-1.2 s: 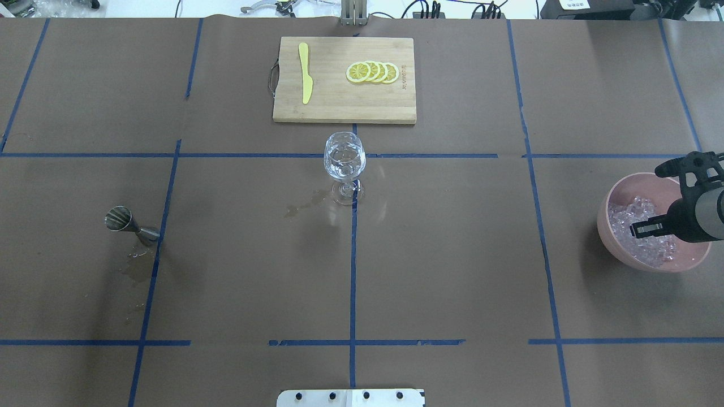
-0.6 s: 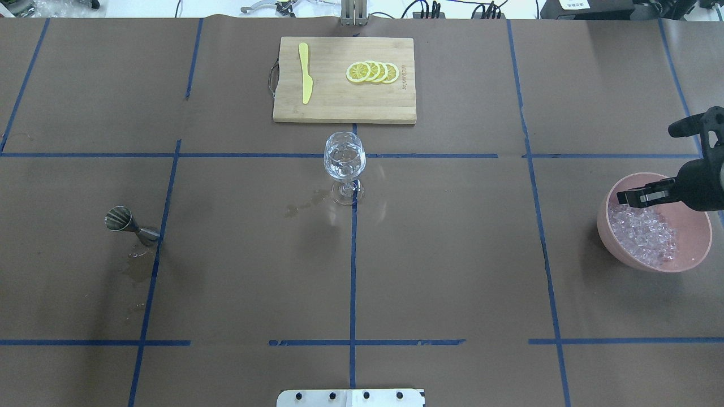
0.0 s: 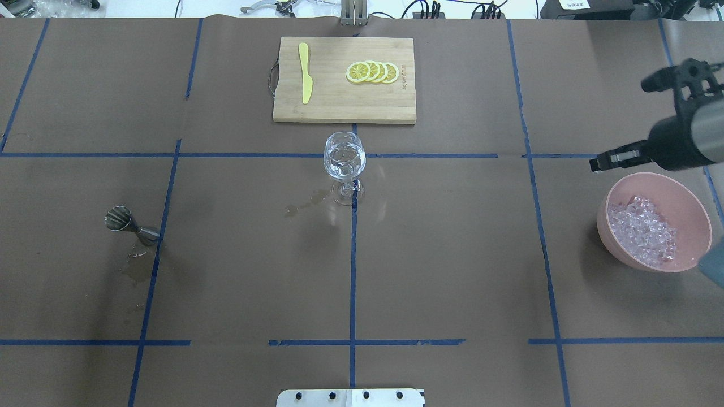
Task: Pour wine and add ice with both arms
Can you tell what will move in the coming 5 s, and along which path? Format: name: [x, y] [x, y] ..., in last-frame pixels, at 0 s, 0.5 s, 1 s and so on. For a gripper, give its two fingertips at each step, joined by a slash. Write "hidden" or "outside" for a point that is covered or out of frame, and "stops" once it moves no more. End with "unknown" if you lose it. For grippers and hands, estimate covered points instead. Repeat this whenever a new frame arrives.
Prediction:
clear ice cube: [590, 165] [501, 153] [411, 141] hidden hidden hidden hidden hidden [344, 162] stops
robot's right gripper: [579, 157]/[588, 156] [488, 134]/[499, 133] [392, 134]/[404, 135] [343, 142]/[354, 143] [330, 146]/[342, 146] [338, 137]/[349, 138] [335, 142]/[348, 143] [315, 140]/[365, 142] [367, 110]/[420, 110] [510, 89]/[563, 79] [656, 109]/[706, 90]

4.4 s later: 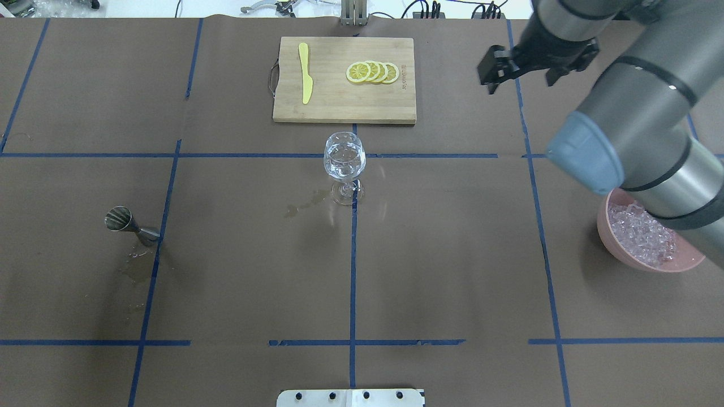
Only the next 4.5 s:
robot's right gripper: [488, 91]/[542, 83] [629, 103]/[679, 85] outside outside outside outside stops

